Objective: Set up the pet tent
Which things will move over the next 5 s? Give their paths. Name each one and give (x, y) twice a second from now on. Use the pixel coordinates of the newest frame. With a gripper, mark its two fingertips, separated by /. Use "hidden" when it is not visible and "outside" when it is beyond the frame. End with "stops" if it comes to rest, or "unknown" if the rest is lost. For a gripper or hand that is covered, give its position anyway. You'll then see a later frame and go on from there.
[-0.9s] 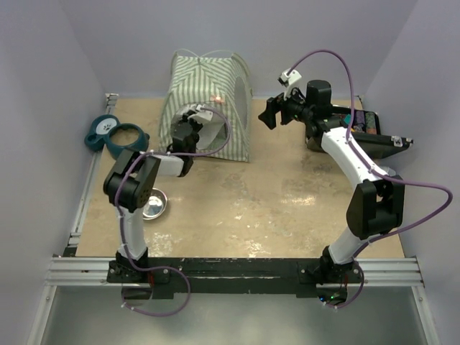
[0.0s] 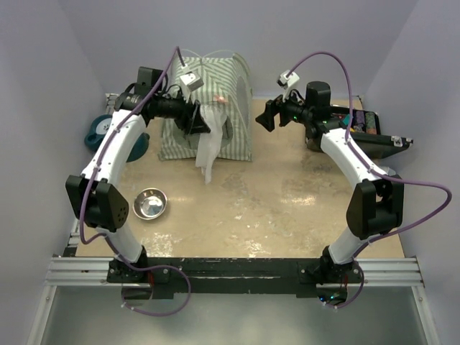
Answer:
stainless steel pet bowl: (150, 203) (150, 203) (150, 203) (152, 192) (124, 124) (126, 131) (127, 136) (127, 145) (123, 169) (114, 176) (114, 176)
teal double bowl holder: (117, 138) (117, 138) (117, 138) (117, 138) (117, 138) (118, 138) (119, 139) (121, 146) (125, 167) (118, 172) (118, 172)
robot's left gripper: (204, 122)/(211, 132) (165, 141)/(178, 157) (139, 184)/(149, 200) (145, 185)/(145, 185) (108, 114)/(108, 114) (113, 130)/(114, 130) (107, 129)/(120, 130) (130, 143)/(134, 145) (115, 180)/(121, 188) (101, 138)/(112, 156) (116, 80)/(140, 98)
robot's right gripper: (257, 119)/(272, 107) (256, 121)/(272, 108) (257, 128)/(272, 114) (257, 130)/(272, 116) (257, 130)/(272, 116) (257, 130)/(272, 117) (257, 131)/(272, 118) (257, 130)/(272, 118) (257, 133)/(271, 121) (256, 132)/(271, 118) (272, 97)/(295, 80)

